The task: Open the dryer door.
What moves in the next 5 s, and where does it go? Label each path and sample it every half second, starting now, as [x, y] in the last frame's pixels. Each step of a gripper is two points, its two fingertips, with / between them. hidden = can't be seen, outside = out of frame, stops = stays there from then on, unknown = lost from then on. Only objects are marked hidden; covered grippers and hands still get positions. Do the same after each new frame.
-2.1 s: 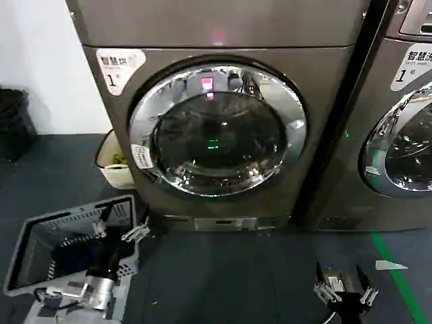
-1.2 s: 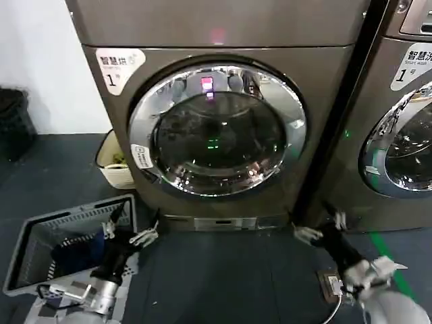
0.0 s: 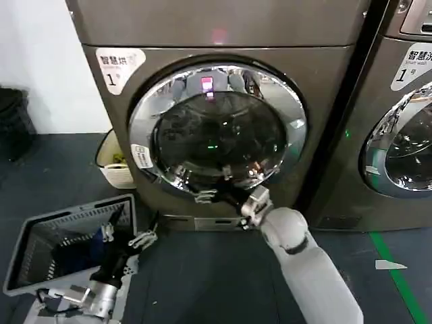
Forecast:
round chrome and glass dryer door: [217, 130] [217, 130] [218, 129] [218, 129] [217, 131] [217, 133] [216, 135] [216, 138] [216, 145] [217, 152] [217, 159]
left gripper: [124, 205]/[159, 211] [124, 206]/[159, 212] [125, 206]/[160, 213] [126, 206]/[161, 213] [124, 206]/[159, 214] [121, 207]/[156, 214] [97, 204]/[132, 210] [67, 200]/[104, 205] [73, 188]/[107, 193] [79, 175]/[110, 180] [84, 163]/[113, 168]
right gripper: [183, 185]/[207, 164] [159, 182]/[184, 159] [146, 178]/[169, 156] [134, 179]/[157, 156] [129, 184]/[151, 157] [127, 190]/[148, 159] [129, 198]/[148, 163] [132, 207]/[149, 168] [141, 225]/[156, 183] [150, 243]/[162, 197] [159, 261]/[169, 212]

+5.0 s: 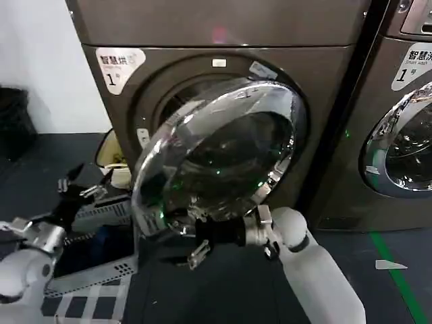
round chrome and glass dryer door: [217, 159] [221, 166] [221, 168] [221, 168] [223, 171] [229, 178] [242, 189] [279, 205] [328, 210] [356, 210] [374, 208]
left gripper: [84, 163]/[113, 168] [100, 152]/[127, 159] [123, 150]/[146, 163] [147, 160]/[168, 181] [168, 171]/[185, 198] [182, 179]/[199, 210] [203, 191]/[217, 225] [234, 204]/[247, 241] [269, 216]/[283, 255] [302, 224]/[316, 266] [326, 217]/[342, 257]
right gripper: [159, 261]/[169, 212] [182, 275]/[183, 224] [207, 281]/[205, 230] [227, 269]/[224, 222] [264, 254]/[265, 214] [315, 239]/[328, 209] [379, 224]/[406, 207] outside outside outside outside

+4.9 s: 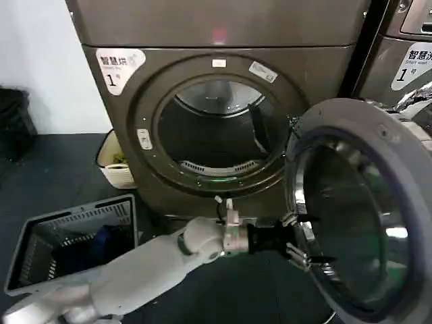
round chrome and glass dryer door: [370, 210] [387, 199] [395, 184] [396, 178] [396, 173] [396, 167] stops
left gripper: [321, 219]/[337, 259] [344, 209]/[360, 247] [360, 203]/[380, 240] [373, 199]/[393, 235] [379, 192]/[399, 228] [380, 186]/[400, 220] [374, 183]/[394, 216] [380, 184]/[400, 218] [361, 182]/[380, 217] [322, 178]/[336, 215] [256, 193]/[265, 233]

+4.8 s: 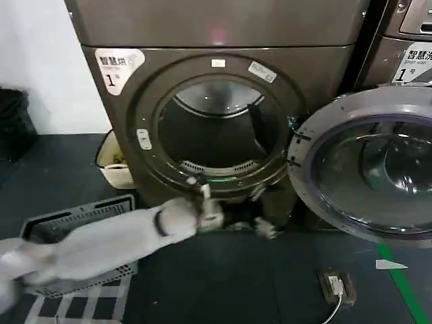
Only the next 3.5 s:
left gripper: [284, 187]/[294, 227] [215, 202]/[220, 241] [158, 206]/[163, 245] [107, 210]/[112, 249] [82, 215]/[86, 254] [61, 220]/[63, 259] [54, 223]/[55, 262] [43, 227]/[42, 265]

